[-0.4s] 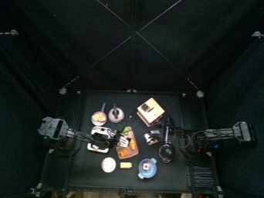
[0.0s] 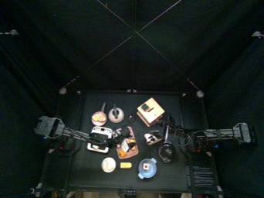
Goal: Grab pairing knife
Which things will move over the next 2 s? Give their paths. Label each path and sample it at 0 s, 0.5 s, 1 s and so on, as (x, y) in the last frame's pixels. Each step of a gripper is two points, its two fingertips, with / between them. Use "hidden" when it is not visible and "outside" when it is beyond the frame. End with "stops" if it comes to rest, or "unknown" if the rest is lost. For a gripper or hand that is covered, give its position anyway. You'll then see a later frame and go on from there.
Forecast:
white slotted spatula: (122, 145) (127, 148) (132, 150) (134, 150) (134, 150)
robot's left gripper: (133, 137)/(137, 145) (141, 138)/(144, 147) (145, 140)/(149, 150) (145, 137)/(149, 147) (146, 138)/(149, 146)

